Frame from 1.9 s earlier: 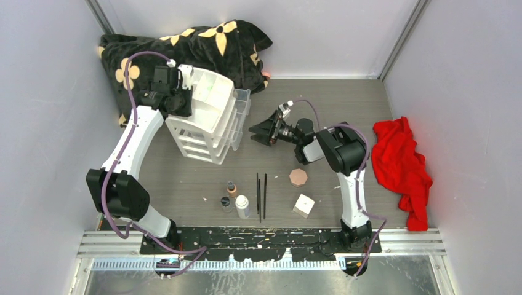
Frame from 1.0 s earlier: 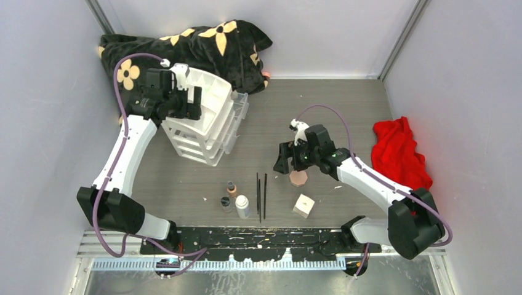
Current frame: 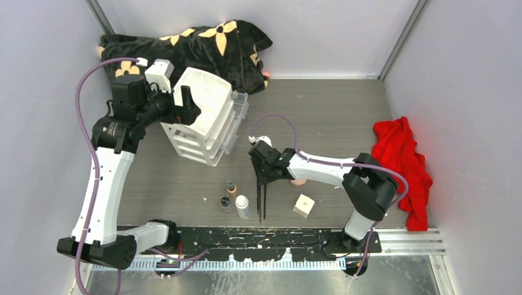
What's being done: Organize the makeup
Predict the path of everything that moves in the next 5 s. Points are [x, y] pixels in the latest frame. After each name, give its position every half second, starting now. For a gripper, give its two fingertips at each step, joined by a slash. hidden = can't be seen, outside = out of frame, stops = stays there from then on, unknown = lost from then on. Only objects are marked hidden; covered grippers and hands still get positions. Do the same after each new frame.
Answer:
long black makeup brush: [265, 196] [265, 196] [270, 195] [275, 192] [256, 144] [232, 109] [235, 123] stops
robot's left gripper: [174, 105]/[200, 109] [176, 110]/[201, 115] [176, 111]/[201, 116] [176, 113]/[201, 118] [177, 114]/[202, 119] stops
robot's right gripper: [260, 180]/[267, 178] [264, 181]/[271, 179] [266, 179]/[268, 178] [272, 173]/[272, 173] [254, 111]/[254, 111] [231, 87]/[232, 87] [223, 99]/[236, 99] [242, 108]/[254, 105] [273, 183]/[280, 179] [262, 187]/[269, 184] [257, 188]/[264, 185]

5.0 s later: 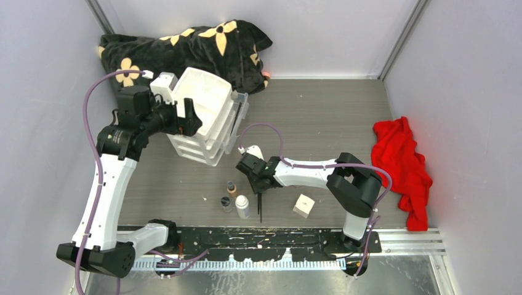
thin black makeup pencil: [259, 193] [259, 193] [262, 193] [262, 193] [262, 193] [262, 193] [266, 189] [268, 185] stops
thin black makeup brush: [261, 200] [263, 200] [264, 200] [264, 200] [264, 200] [266, 200] [277, 198] [289, 197] stops
robot's right gripper: [257, 188]/[264, 185] [259, 186]/[265, 183] [258, 182]/[265, 179] [256, 174]/[263, 171] [258, 175]/[264, 173] [259, 178]/[265, 175] [261, 173]/[261, 173] [265, 161]/[266, 160] [270, 174]/[278, 171] [269, 187]/[276, 184] [266, 193]/[274, 190]

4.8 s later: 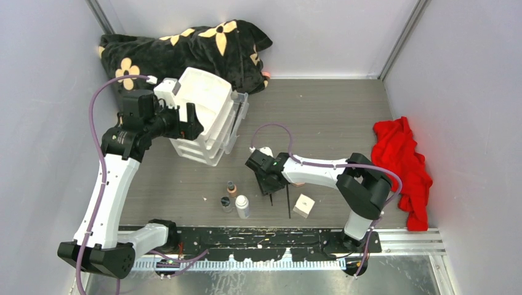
thin black makeup pencil: [268, 185] [268, 185] [271, 183] [265, 159] [242, 113] [232, 107] [227, 116] [226, 119] stops
robot's right gripper: [266, 193]/[274, 190] [266, 191]/[272, 189] [269, 188]/[270, 188] [267, 162]/[267, 162] [242, 106]/[242, 106] [228, 111]/[228, 111] [220, 117]/[229, 117] [249, 123]/[262, 118] [284, 177]/[293, 174] [278, 195]/[288, 192] [283, 200]/[292, 198]

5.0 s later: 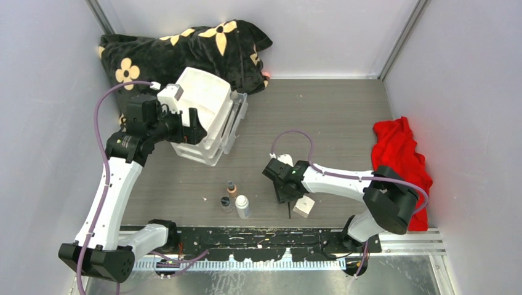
thin black makeup brush: [289, 197] [289, 197] [284, 195] [272, 178] [241, 130] [224, 109] [226, 117] [228, 124] [228, 124] [222, 121] hidden
clear plastic drawer: [232, 121] [232, 121] [232, 121] [232, 121] [232, 121] [232, 121] [232, 121] [232, 121] [230, 121] [220, 118] [214, 117]
robot's right gripper: [283, 201]/[292, 198] [283, 197]/[292, 195] [286, 194]/[286, 194] [272, 178]/[272, 178] [239, 132]/[240, 132] [224, 102]/[224, 102] [223, 111]/[231, 111] [238, 108]/[238, 108] [246, 121]/[246, 121] [234, 111]/[234, 111] [225, 117]/[226, 117]

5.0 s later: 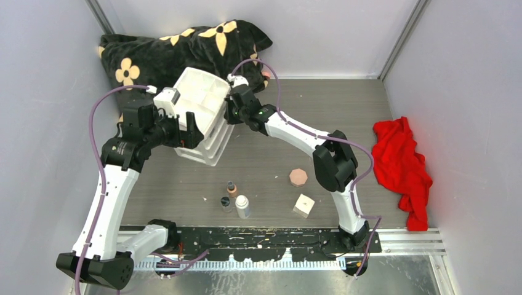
white bottle: [242, 206] [242, 206] [242, 206] [242, 206] [242, 206] [242, 206] [242, 206] [244, 204] [247, 186] hidden hidden
robot's left gripper: [179, 131]/[203, 135] [175, 131]/[200, 136] [163, 117]/[191, 119] [160, 120]/[188, 119] [159, 124]/[187, 123] [155, 126]/[184, 125] [154, 128]/[183, 128] [154, 130]/[183, 130] stops
robot's right gripper: [225, 117]/[225, 117] [247, 132]/[258, 127] [277, 151]/[301, 139] [259, 189]/[276, 171] [243, 214]/[257, 193] [233, 215]/[247, 194] [236, 206]/[251, 189] [237, 204]/[245, 195] [242, 188]/[251, 178] [222, 100]/[234, 91] [216, 90]/[228, 82]

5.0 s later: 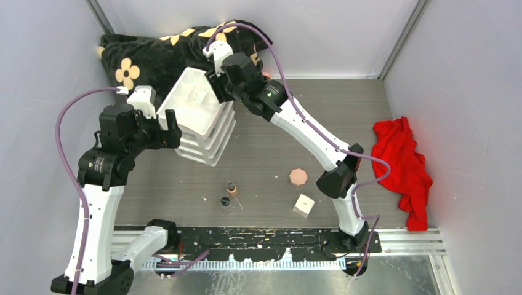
white bottle: hidden hidden hidden hidden hidden [274, 156] [264, 158] [251, 157] stops
robot's left gripper: [151, 130]/[181, 131] [151, 96]/[180, 94] [166, 92]/[192, 94] [178, 106]/[201, 114] [172, 110]/[196, 120] [173, 111]/[197, 120] [173, 116]/[197, 125] [175, 122]/[198, 131] [176, 123]/[199, 132] [176, 123]/[199, 132] [179, 127]/[202, 137]
robot's right gripper: [215, 89]/[226, 81] [219, 89]/[231, 81] [219, 86]/[231, 78] [223, 86]/[234, 78] [228, 98]/[239, 90] [268, 151]/[279, 143] [254, 152]/[264, 145] [244, 155]/[253, 148] [242, 154]/[252, 147] [245, 160]/[257, 151] [245, 156]/[258, 145]

